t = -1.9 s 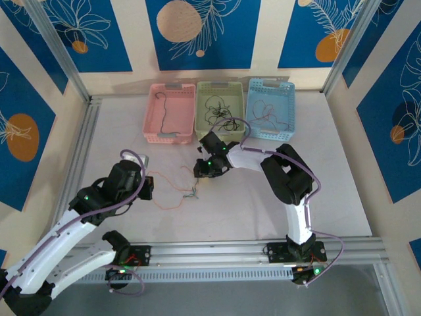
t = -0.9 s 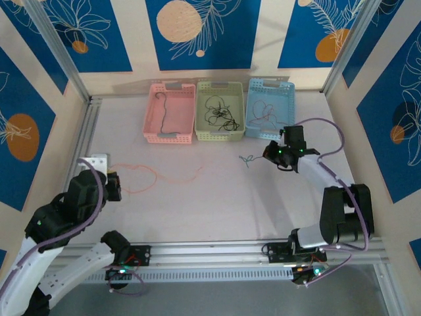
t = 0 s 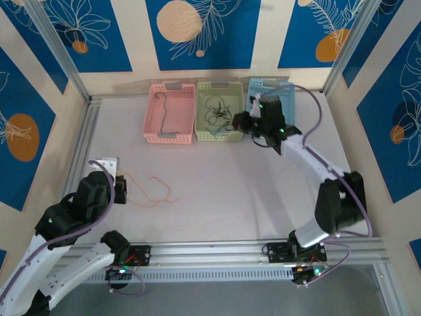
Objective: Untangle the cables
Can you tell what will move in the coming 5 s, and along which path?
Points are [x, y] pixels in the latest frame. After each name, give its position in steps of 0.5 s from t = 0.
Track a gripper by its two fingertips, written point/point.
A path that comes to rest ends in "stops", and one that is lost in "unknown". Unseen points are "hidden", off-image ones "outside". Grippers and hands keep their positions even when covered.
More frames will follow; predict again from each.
teal green cable: [216, 131] [181, 110] [175, 127] [178, 129] [178, 129] [178, 129] [178, 129] [178, 129] hidden hidden hidden
orange cable: [149, 193] [148, 197] [149, 197] [160, 180] [202, 92] [209, 105] [216, 118] [218, 137] [206, 170] [210, 166] [205, 173]
robot's left gripper: [120, 175]/[120, 175] [123, 176]/[123, 176] [125, 176]/[126, 176] [140, 164]/[141, 164] [185, 66]/[186, 66] [212, 38]/[212, 38] [223, 43]/[224, 43] [218, 95]/[219, 95] [205, 127]/[206, 127] stops
robot's right gripper: [233, 121]/[233, 121] [194, 96]/[194, 96] [182, 103]/[191, 105] [226, 145]/[235, 142] [242, 161]/[250, 159] [246, 160]/[254, 160] [246, 160]/[255, 160] [242, 154]/[254, 144] [215, 149]/[224, 134] [194, 163]/[201, 144] [194, 151]/[194, 151]

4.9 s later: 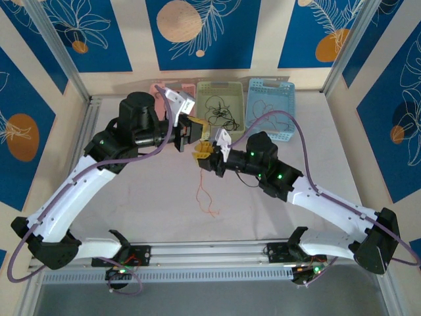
orange cable: [205, 174] [212, 167] [233, 127] [259, 69] [272, 78] [270, 107] [271, 110] [268, 113] stops
robot's left gripper: [207, 126]/[207, 127] [190, 125]/[205, 136] [128, 160]/[155, 168] [123, 173]/[149, 181] [124, 174]/[149, 183] [124, 174]/[150, 183] [124, 174]/[150, 183] [136, 164]/[162, 168] [120, 155]/[145, 153] [124, 153]/[147, 154] [127, 149]/[150, 151]
robot's right gripper: [193, 154]/[195, 149] [203, 146]/[203, 145] [233, 114]/[234, 114] [267, 23]/[267, 23] [284, 50]/[285, 50] [274, 82]/[285, 86] [286, 85]/[297, 91] [274, 148]/[285, 150] [278, 159]/[290, 161] [277, 147]/[288, 148] [269, 146]/[291, 148]

